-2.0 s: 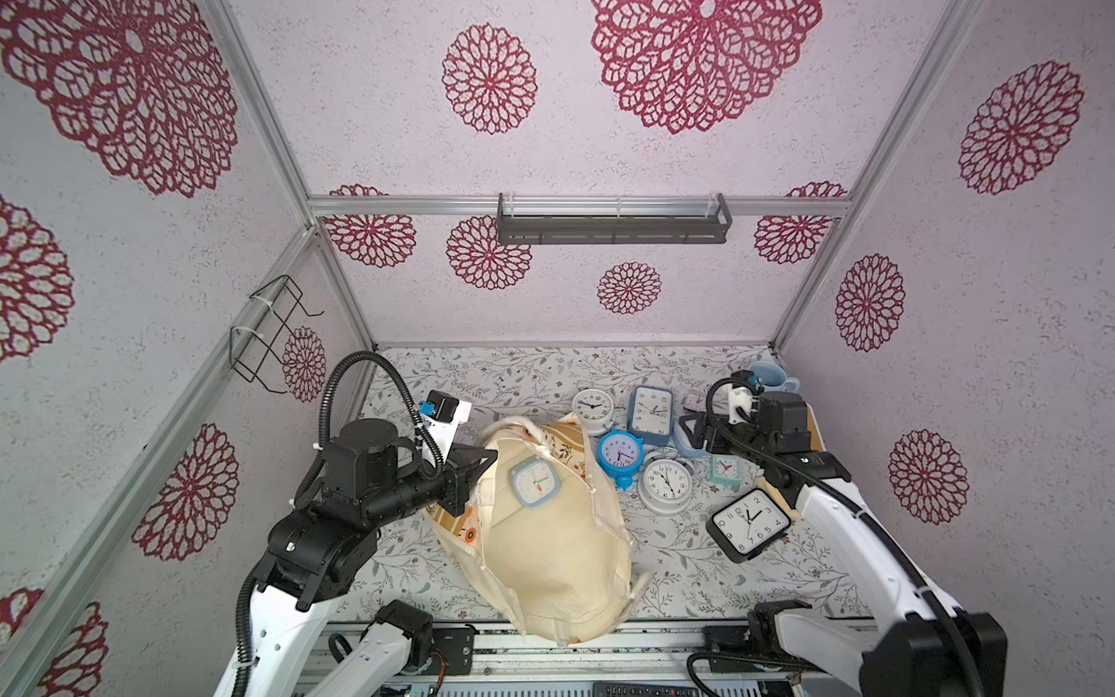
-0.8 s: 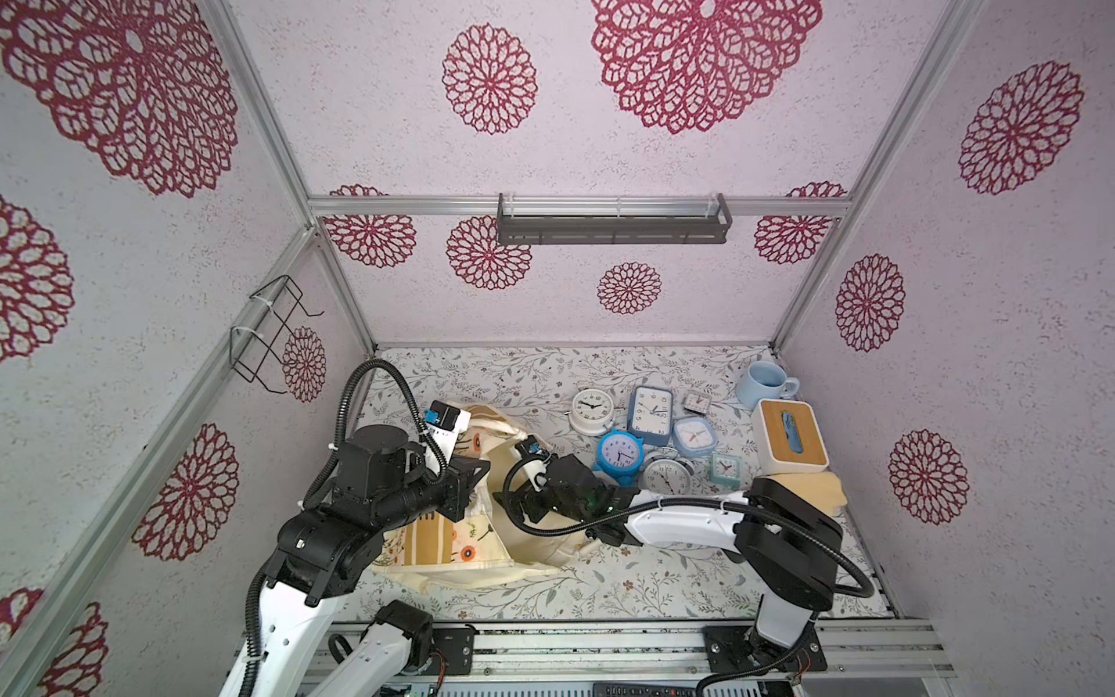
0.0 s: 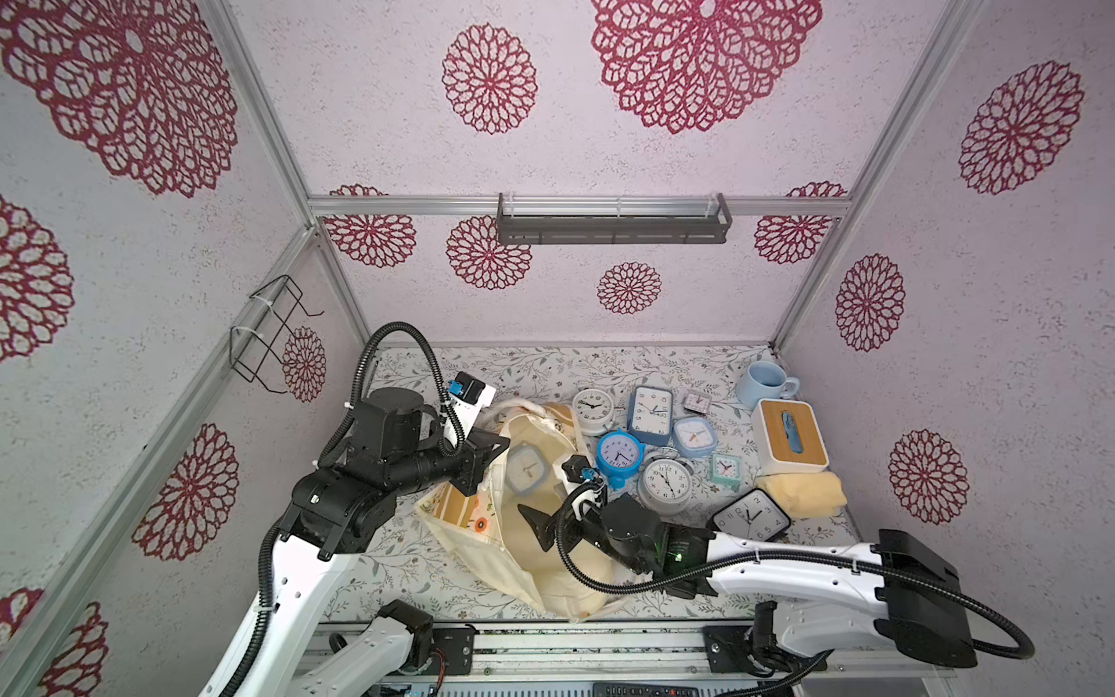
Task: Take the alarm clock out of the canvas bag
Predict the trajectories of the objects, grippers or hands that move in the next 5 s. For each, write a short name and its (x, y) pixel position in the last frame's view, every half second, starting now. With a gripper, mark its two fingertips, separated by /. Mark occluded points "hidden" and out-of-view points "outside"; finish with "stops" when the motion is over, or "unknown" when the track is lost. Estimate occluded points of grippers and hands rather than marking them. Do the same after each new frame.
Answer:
pale mint rounded alarm clock: hidden (488, 509) hidden hidden (510, 531) stops
robot's right gripper: (519, 509)/(556, 475) (514, 533)/(548, 498) (504, 570)/(526, 524) (507, 518)/(540, 494) (494, 482)/(536, 466) (489, 483)/(529, 463) (500, 464)/(534, 451) (504, 472)/(530, 459) (503, 482)/(538, 459) (501, 483)/(535, 458) (507, 479)/(530, 463)

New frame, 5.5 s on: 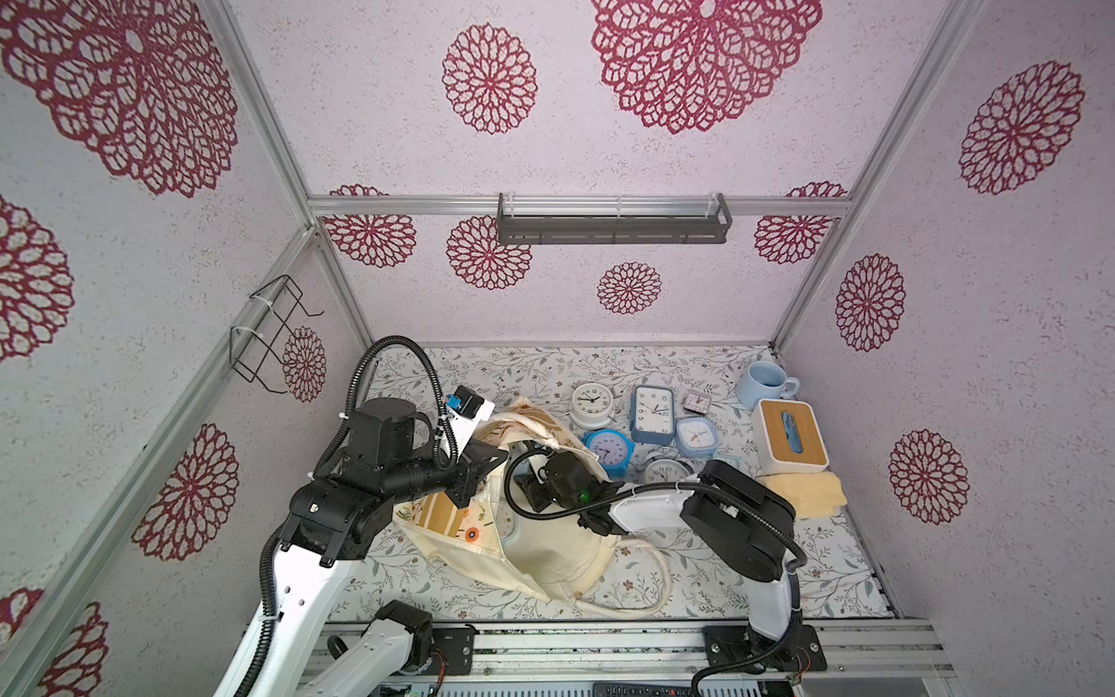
cream canvas bag with floral print: (510, 505) (514, 507) (514, 507) (516, 507) (520, 508) (483, 494) (489, 501) (486, 508) (483, 512) (477, 518) (469, 514)
light blue square alarm clock: hidden hidden hidden hidden (541, 476) (637, 447) (602, 402) (565, 414) (545, 423) stops
pale mint rounded alarm clock: (504, 521) (505, 521) (505, 521) (506, 521) (509, 519) (463, 513) (473, 517) (467, 522) (464, 526) (460, 533) (452, 531)
robot's left gripper: (506, 455)/(506, 455) (506, 453)/(506, 453) (506, 452)/(506, 452) (505, 451)/(505, 451) (482, 437)/(482, 437) (448, 442)/(448, 442) (441, 448)/(441, 448) (443, 457)/(443, 457) (443, 457)/(443, 457) (442, 456)/(442, 456) (400, 462)/(400, 462)
robot's right gripper: (516, 478)/(530, 469) (509, 473)/(540, 459) (501, 465)/(534, 460) (519, 470)/(537, 467) (535, 491)/(551, 477) (634, 468)/(653, 455) (597, 408)/(612, 397) (563, 427)/(577, 415) (547, 440)/(566, 417) (543, 451)/(568, 419) (534, 439)/(561, 408)

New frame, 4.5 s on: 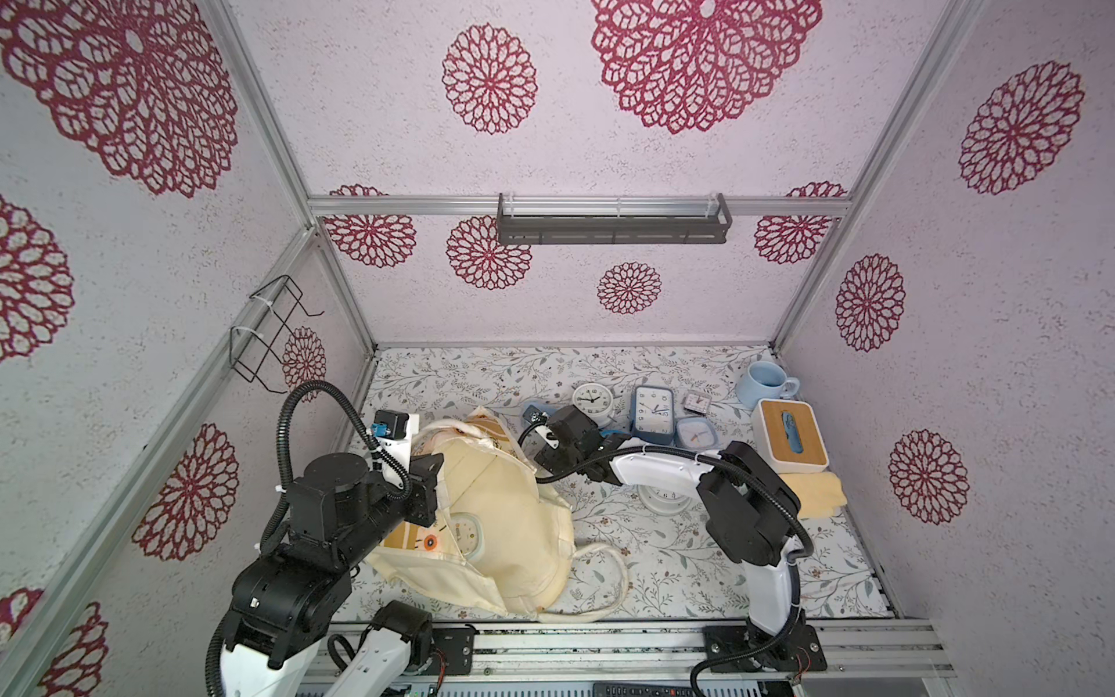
cream canvas bag with floral print: (477, 518) (468, 513) (459, 509) (455, 507) (455, 510) (456, 512) (459, 511) (458, 508) (455, 504) (481, 512) (538, 526)
light blue square alarm clock: (537, 420) (538, 420) (539, 420) (543, 413) (545, 415) (545, 415) (545, 415) (545, 415) (545, 415) (550, 415) (559, 416)
pale mint rounded alarm clock: (460, 533) (451, 530) (442, 528) (437, 526) (434, 528) (432, 531) hidden hidden hidden hidden (519, 552)
robot's left gripper: (442, 456)/(442, 456) (400, 462)/(400, 462) (401, 452)/(401, 452) (414, 453)/(414, 453) (434, 470)/(434, 470) (433, 480)/(433, 480) (444, 470)/(444, 470) (447, 466)/(447, 466) (443, 465)/(443, 465) (468, 458)/(468, 458) (471, 471)/(471, 471)
robot's right gripper: (543, 451)/(568, 419) (534, 439)/(561, 408) (521, 419)/(543, 388) (545, 428)/(572, 396) (475, 530)/(494, 502) (436, 531)/(470, 511) (435, 508)/(468, 513) (414, 510)/(438, 522) (426, 517)/(432, 519) (466, 486)/(475, 486) (464, 525)/(499, 495)

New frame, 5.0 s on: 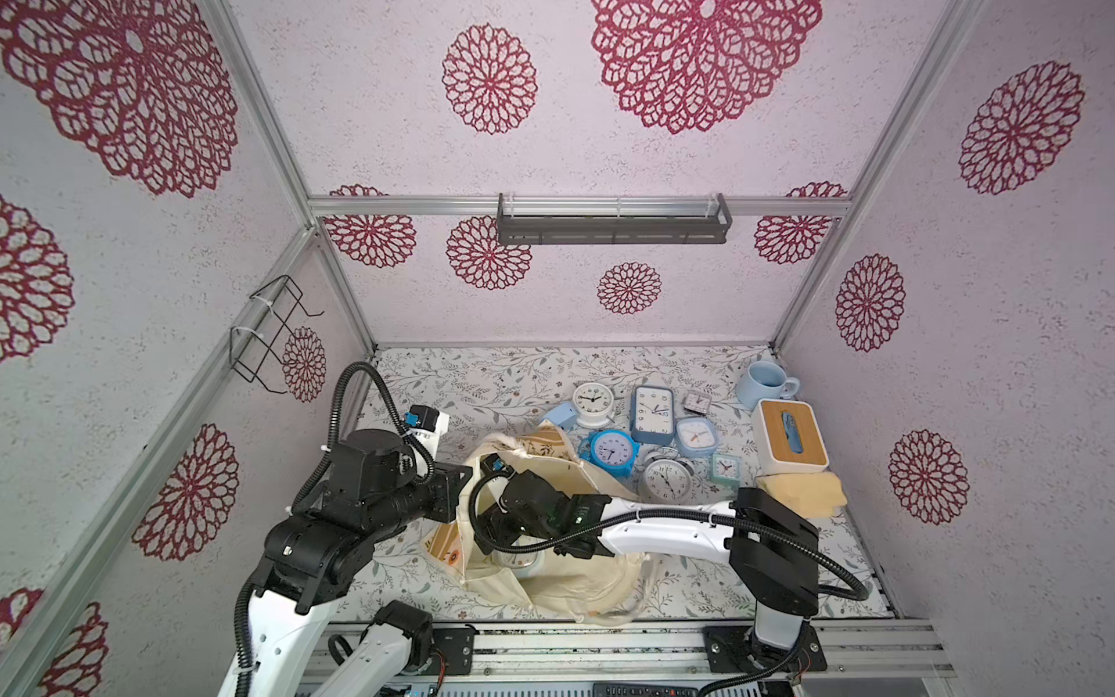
cream canvas bag with floral print: (538, 526) (531, 519) (530, 519) (531, 513) (533, 508) (531, 507) (530, 508) (534, 512) (541, 511) (529, 484) (521, 483)
light blue square alarm clock: (559, 416) (555, 412) (554, 415) (555, 413) (556, 411) (556, 411) (556, 411) (555, 412) (554, 413) hidden (528, 383)
pale mint rounded alarm clock: (519, 552) (526, 549) (554, 552) (572, 545) (578, 538) (570, 535) (564, 536) (575, 545) (596, 553) (573, 530) (581, 523)
robot's left gripper: (471, 471)/(471, 471) (471, 485)/(471, 485) (460, 474)/(460, 474) (463, 464)/(463, 464) (469, 454)/(469, 454) (473, 450)/(473, 450) (474, 447)/(474, 447) (475, 446)/(475, 446) (470, 443)/(470, 443) (473, 414)/(473, 414) (483, 417)/(483, 417)
robot's right gripper: (464, 525)/(499, 495) (469, 543)/(497, 503) (512, 554)/(533, 517) (545, 529)/(573, 494) (553, 534)/(581, 497) (545, 543)/(573, 506) (532, 542)/(564, 509) (538, 549)/(568, 515) (570, 561)/(593, 524) (552, 533)/(573, 496) (548, 536)/(566, 496)

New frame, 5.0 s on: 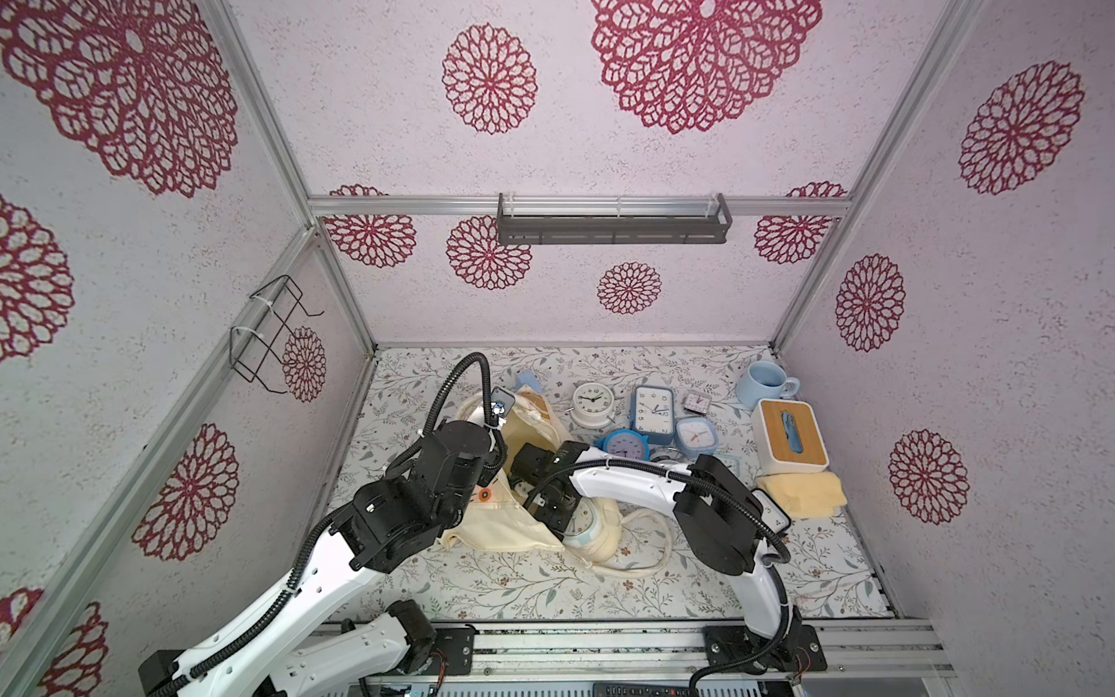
cream canvas bag with floral print: (521, 483) (526, 486) (519, 484) (511, 481) (505, 479) (507, 479) (509, 479) (508, 479) (507, 479) (499, 477) (485, 473)
pale mint rounded alarm clock: (582, 523) (592, 531) (594, 538) (596, 544) (598, 549) (595, 547) (594, 545) (582, 537) (565, 525) (548, 520) (528, 517)
robot's left gripper: (482, 418)/(482, 418) (485, 424)/(485, 424) (533, 437)/(533, 437) (515, 449)/(515, 449) (511, 438)/(511, 438) (520, 442)/(520, 442) (523, 444)/(523, 444) (527, 445)/(527, 445) (527, 445)/(527, 445) (519, 441)/(519, 441) (456, 424)/(456, 424)
robot's right gripper: (550, 537)/(568, 497) (562, 548)/(580, 508) (562, 540)/(582, 506) (578, 554)/(599, 521) (586, 549)/(615, 516) (591, 533)/(630, 534) (588, 541)/(622, 555) (584, 535)/(607, 552) (562, 520)/(577, 530) (558, 511)/(568, 514) (579, 503)/(600, 504)

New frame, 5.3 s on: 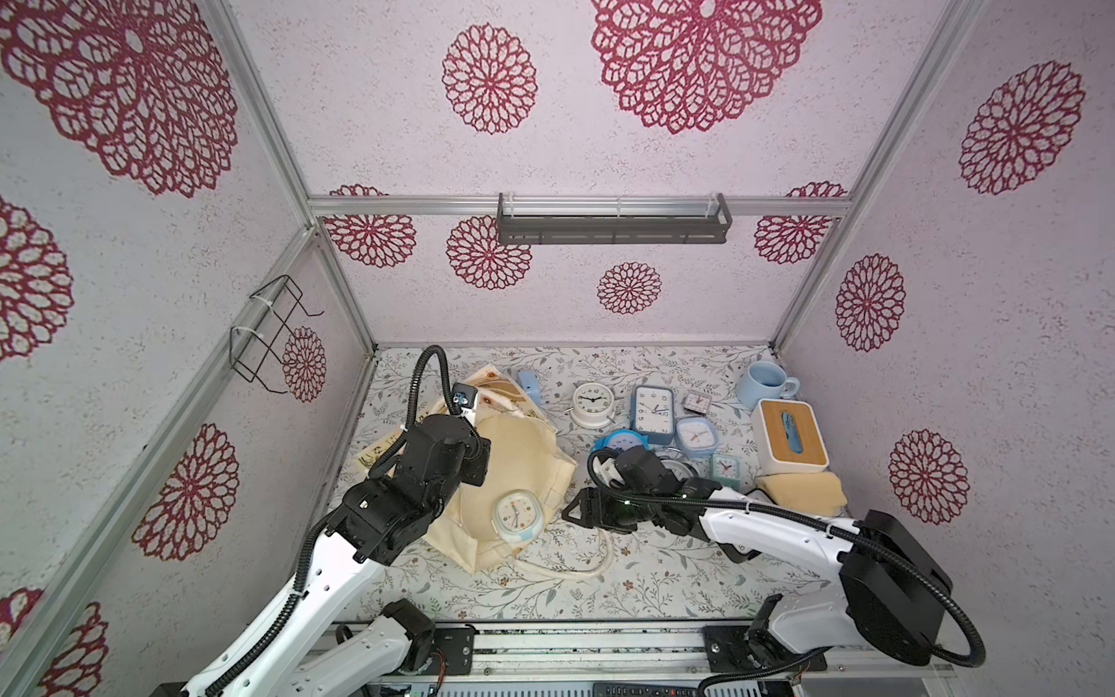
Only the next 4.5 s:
robot's left gripper: (472, 431)/(472, 431) (481, 434)/(481, 434) (490, 434)/(490, 434) (493, 434)/(493, 434) (494, 434)/(494, 434) (498, 441)/(498, 441) (503, 442)/(503, 442) (523, 451)/(528, 453) (429, 402)/(468, 407) (391, 411)/(410, 403)
robot's right gripper: (563, 517)/(588, 522) (529, 524)/(551, 539) (526, 519)/(540, 535) (529, 522)/(536, 532) (527, 520)/(537, 532) (520, 503)/(530, 519) (523, 503)/(526, 510) (516, 490)/(526, 507) stops

